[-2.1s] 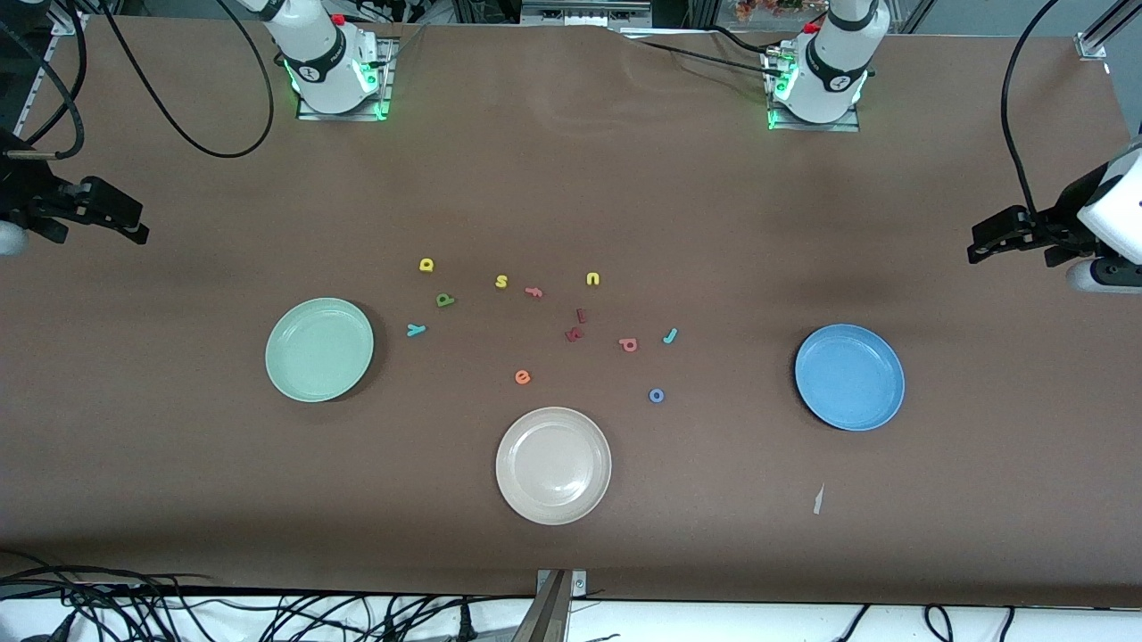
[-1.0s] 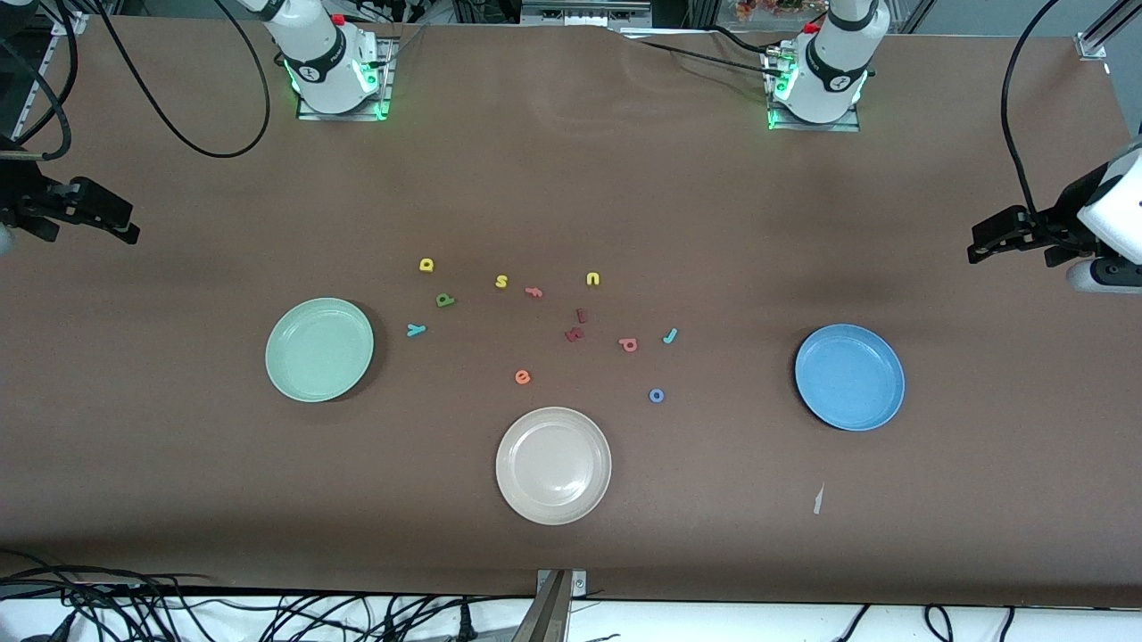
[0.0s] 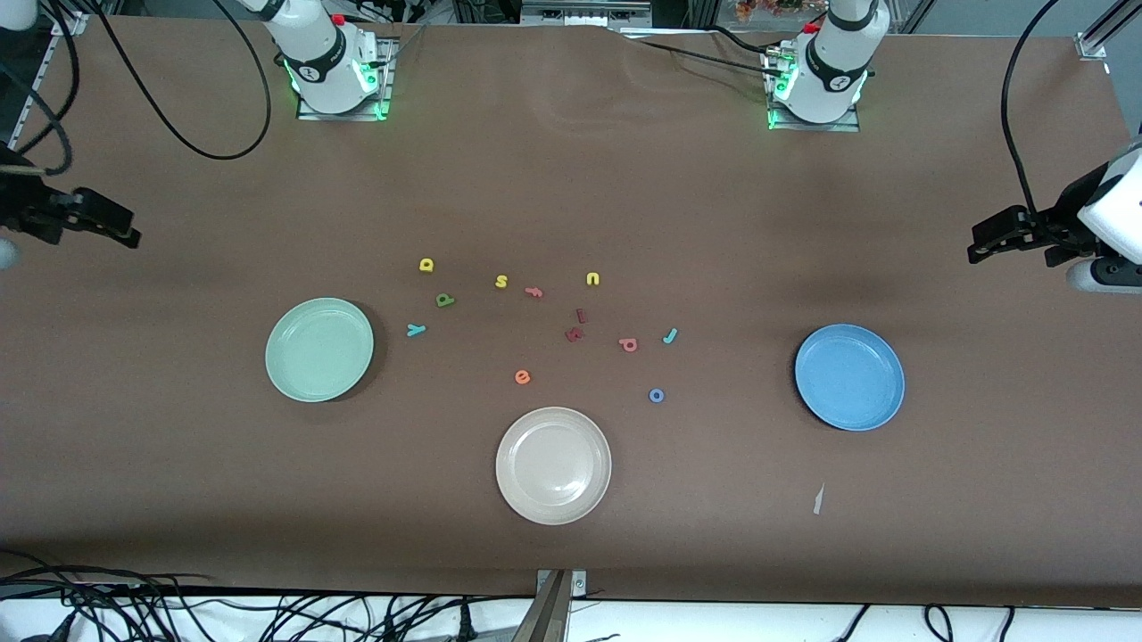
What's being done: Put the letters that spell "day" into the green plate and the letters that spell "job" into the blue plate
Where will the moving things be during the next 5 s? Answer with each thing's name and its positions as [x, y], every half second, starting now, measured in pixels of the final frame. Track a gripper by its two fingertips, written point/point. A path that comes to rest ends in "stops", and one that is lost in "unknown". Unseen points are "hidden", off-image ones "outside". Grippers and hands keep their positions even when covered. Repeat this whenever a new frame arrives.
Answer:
robot's left gripper: [970, 256]/[1042, 257] [970, 256]/[1042, 257] [970, 256]/[1042, 257] [970, 256]/[1042, 257] [970, 256]/[1042, 257] [969, 256]/[1042, 257] [969, 256]/[1042, 257] [970, 256]/[1042, 257] [937, 260]/[1008, 266] [768, 269]/[825, 289] [678, 296]/[725, 319]
robot's right gripper: [61, 237]/[133, 241] [60, 230]/[130, 235] [74, 230]/[141, 234] [96, 230]/[158, 233] [92, 234]/[151, 238] [121, 246]/[186, 247] [143, 252]/[208, 250] [235, 295]/[290, 302] [307, 315]/[346, 341] [359, 293]/[385, 329] [396, 299]/[416, 336]

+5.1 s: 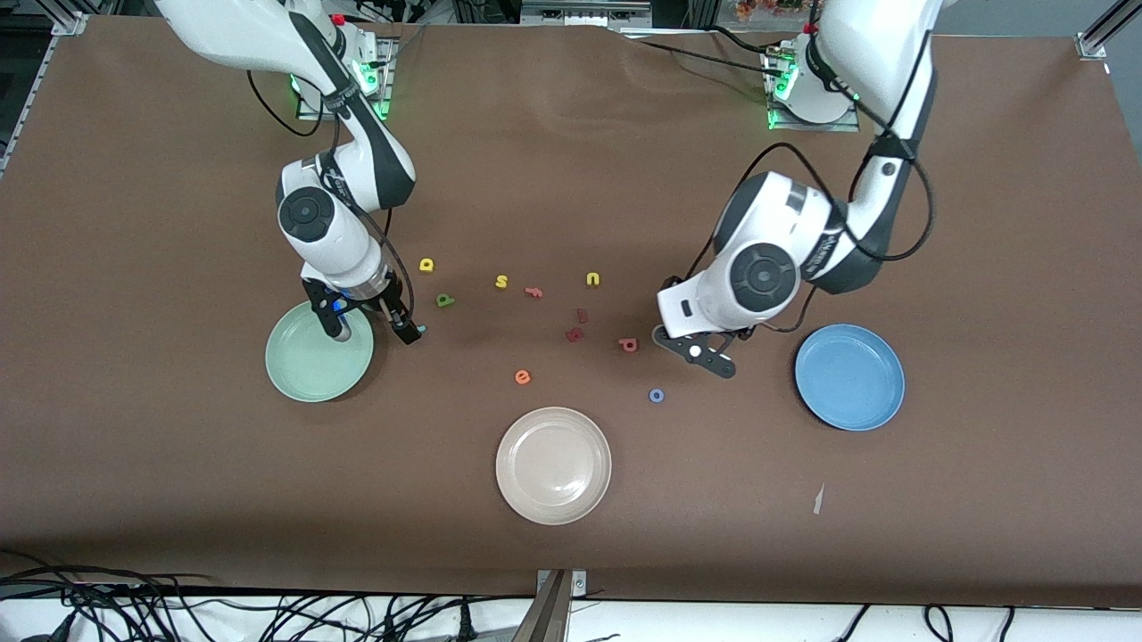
teal letter y: [416, 330] [416, 330] [416, 330] [387, 339] [355, 349] [323, 358] [311, 355] stops
robot's left gripper: [676, 298]/[722, 322] [657, 306]/[698, 330] [654, 310]/[694, 333] [656, 314]/[688, 332] [663, 322]/[679, 331] [671, 330]/[675, 333] [717, 345]/[723, 347] [809, 368]/[814, 371] [830, 365]/[843, 373] [755, 362]/[802, 378] [676, 371]/[725, 377]
robot's right gripper: [396, 301]/[416, 338] [406, 311]/[422, 346] [411, 320]/[421, 345] [415, 326]/[420, 339] [413, 336]/[417, 346] [329, 342]/[333, 354] [305, 328]/[314, 352] [354, 310]/[364, 351] [408, 300]/[410, 344] [439, 288]/[442, 330] [445, 277]/[448, 314]

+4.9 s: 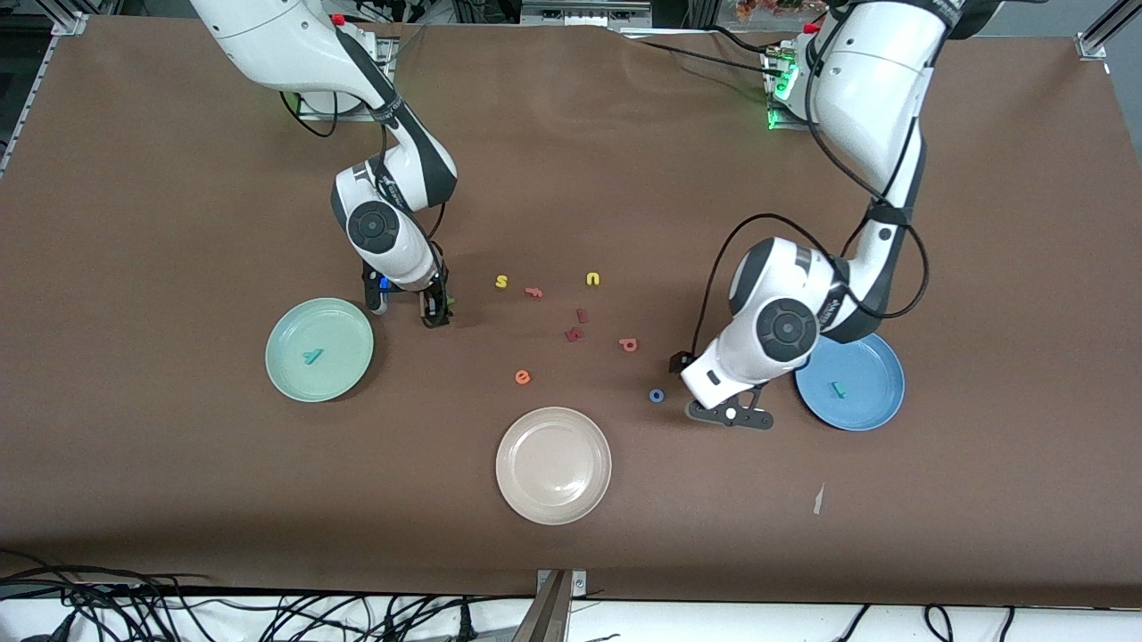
green letter d: [444, 300] [440, 300] [397, 307] [361, 324] [326, 340] [291, 357] stops
robot's left gripper: [686, 367]/[734, 374] [651, 387]/[698, 391] [637, 381]/[677, 385] [643, 383]/[673, 386] [650, 385]/[668, 387] [651, 387]/[665, 388] [722, 399]/[736, 404] [788, 376]/[802, 383] [820, 362]/[832, 370] [794, 355]/[835, 374] [681, 331]/[728, 341]
robot's right gripper: [444, 276]/[448, 315] [447, 290]/[448, 304] [396, 300]/[396, 314] [297, 316]/[297, 330] [300, 305]/[301, 344] [378, 269]/[386, 312] [404, 251]/[407, 293] [412, 256]/[411, 298] [419, 250]/[418, 291] [426, 255]/[425, 293] [433, 265]/[432, 282]

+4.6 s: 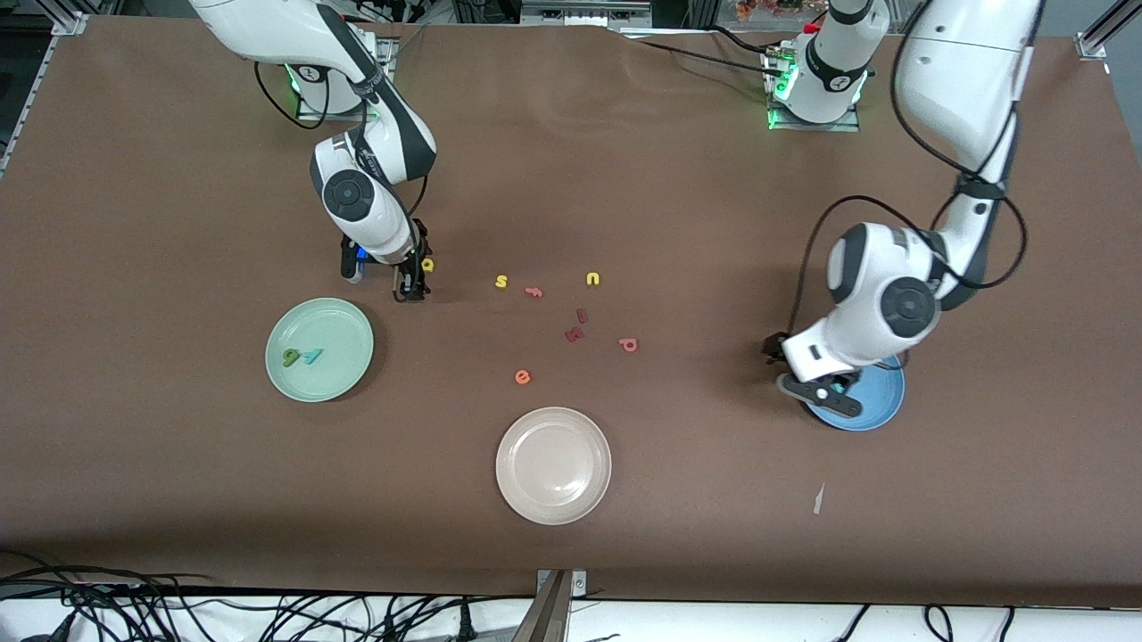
yellow letter a: [426, 264] [426, 264] [426, 264] hidden hidden hidden hidden [300, 333] stops
robot's left gripper: [772, 352]/[817, 370] [669, 328]/[716, 337] [624, 331]/[669, 333] [612, 339]/[654, 340] [618, 342]/[644, 343] [616, 340]/[636, 341] [618, 340]/[631, 340] [623, 339]/[636, 340] [728, 355]/[742, 361] [805, 351]/[818, 358] [833, 350]/[846, 357]
robot's right gripper: [428, 255]/[426, 292] [433, 260]/[432, 282] [433, 258]/[432, 271] [430, 257]/[430, 270] [391, 265]/[390, 279] [307, 302]/[306, 316] [300, 309]/[297, 348] [239, 294]/[242, 342] [153, 249]/[189, 288] [75, 215]/[135, 234] [59, 207]/[126, 215]

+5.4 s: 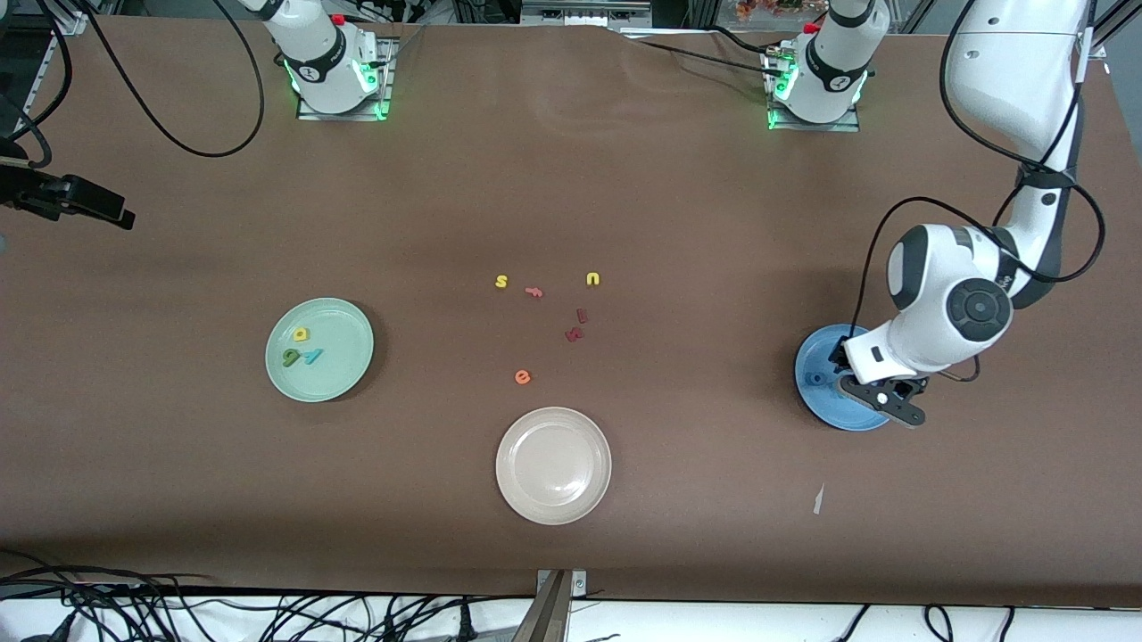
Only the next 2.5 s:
robot's left gripper: [842, 361]/[877, 378] [898, 368]/[954, 388] [926, 339]/[985, 359] [977, 306]/[1050, 312] [986, 251]/[1062, 253] [968, 251]/[1041, 252]
robot's right gripper: [64, 215]/[130, 223] [62, 233]/[128, 241] [121, 241]/[190, 245] [110, 238]/[179, 244] stops

